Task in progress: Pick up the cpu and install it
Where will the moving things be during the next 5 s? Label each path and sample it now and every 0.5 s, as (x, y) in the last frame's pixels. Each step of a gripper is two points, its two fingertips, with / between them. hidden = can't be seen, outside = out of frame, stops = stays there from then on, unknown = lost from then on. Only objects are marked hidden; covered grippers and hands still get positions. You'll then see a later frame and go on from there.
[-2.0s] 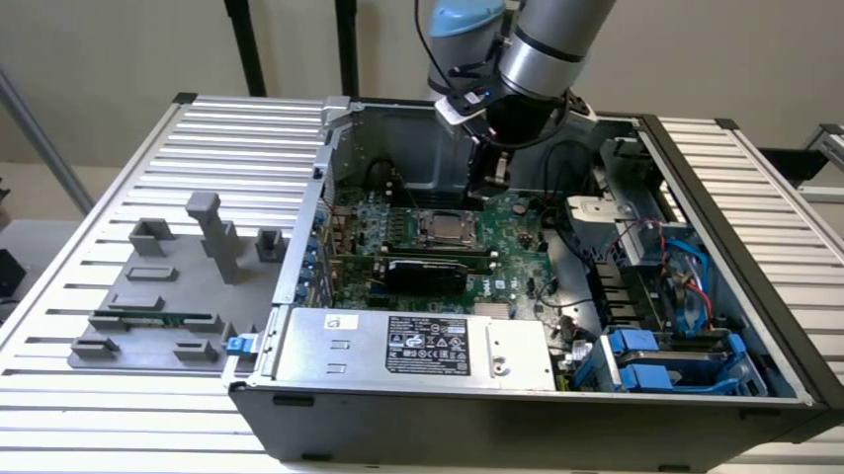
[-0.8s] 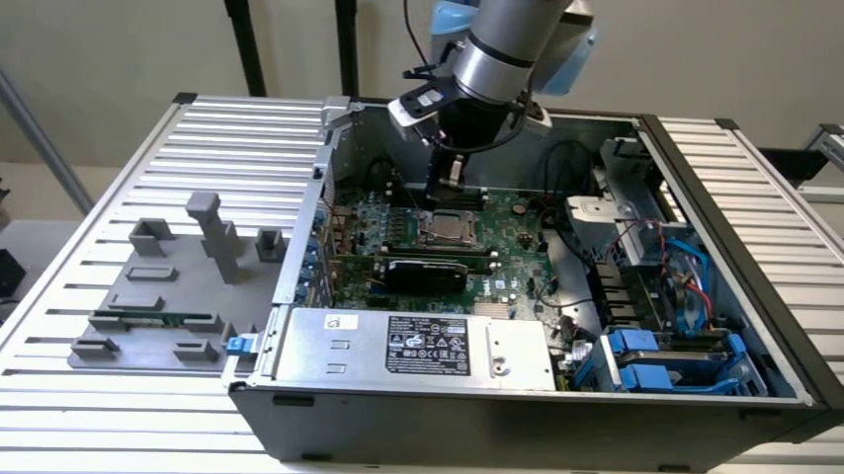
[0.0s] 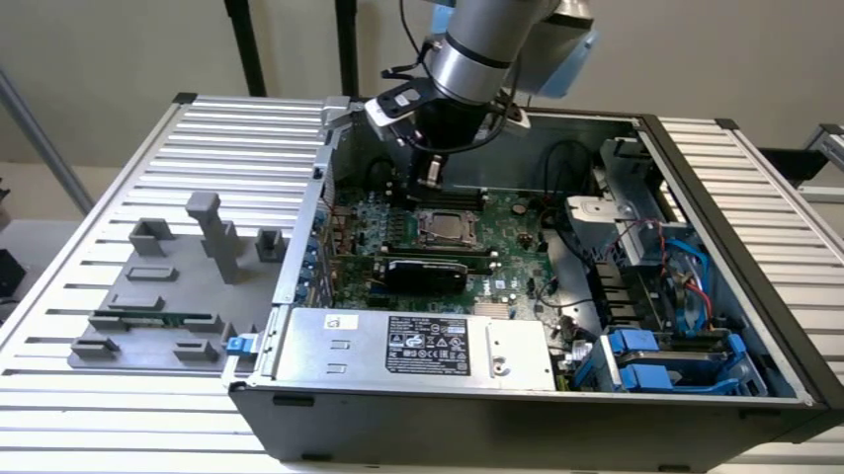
gripper: (408, 212)/(408, 212) (403, 212)/(403, 212) (398, 211)/(398, 211) (395, 209)/(395, 209) (394, 207)/(394, 207) (393, 205)/(393, 205) (393, 203)/(393, 203) (394, 202)/(394, 201) (395, 200)/(395, 199) stops

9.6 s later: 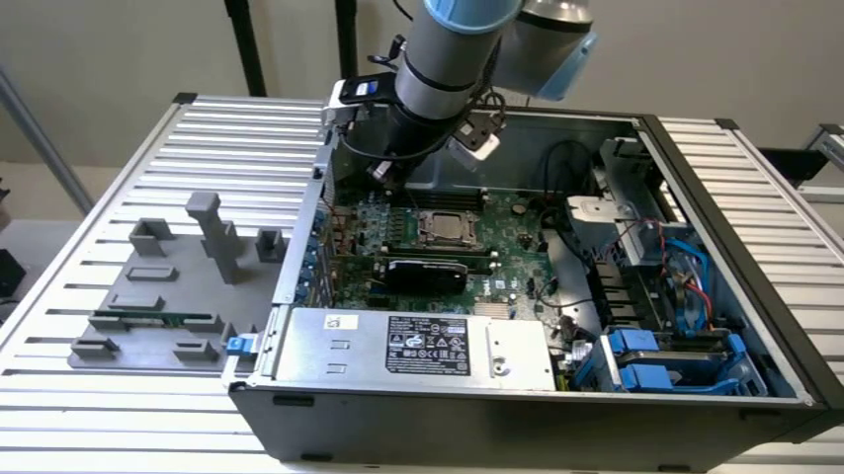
thin metal CPU socket lever: (407, 191) (407, 191) (407, 191) (407, 191) (408, 191) (411, 190) (415, 189) (418, 188) (423, 190) (428, 191) (433, 192)
gripper: (393, 193)/(393, 193) (387, 193)/(388, 193) (388, 190)/(389, 189) (390, 186)/(391, 186) (391, 183)/(392, 183) (393, 181)/(393, 180) (397, 180)/(397, 180) (404, 180)/(404, 180) (411, 181)/(411, 181) (418, 183)/(418, 183) (420, 187)/(421, 187)

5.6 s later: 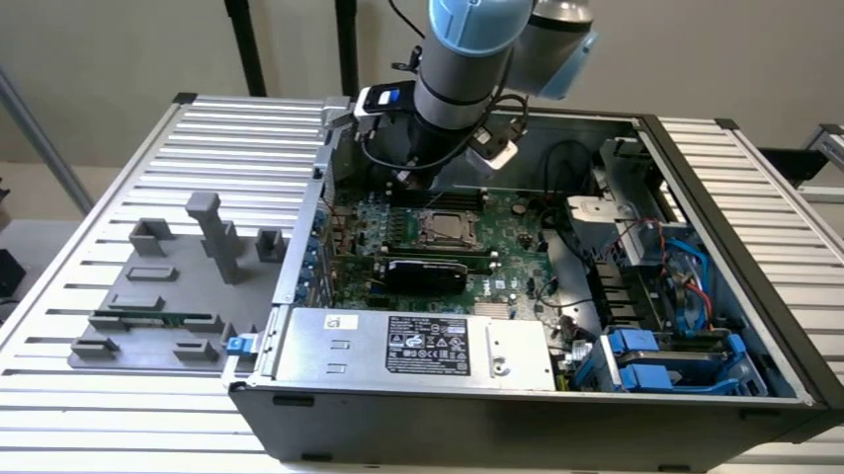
gripper: (421, 189)/(422, 189) (423, 192)/(424, 191) (424, 194)/(425, 194) (426, 197)/(426, 196) (426, 199)/(426, 199) (427, 202)/(428, 201) (430, 204)/(431, 204) (436, 205)/(437, 205) stops

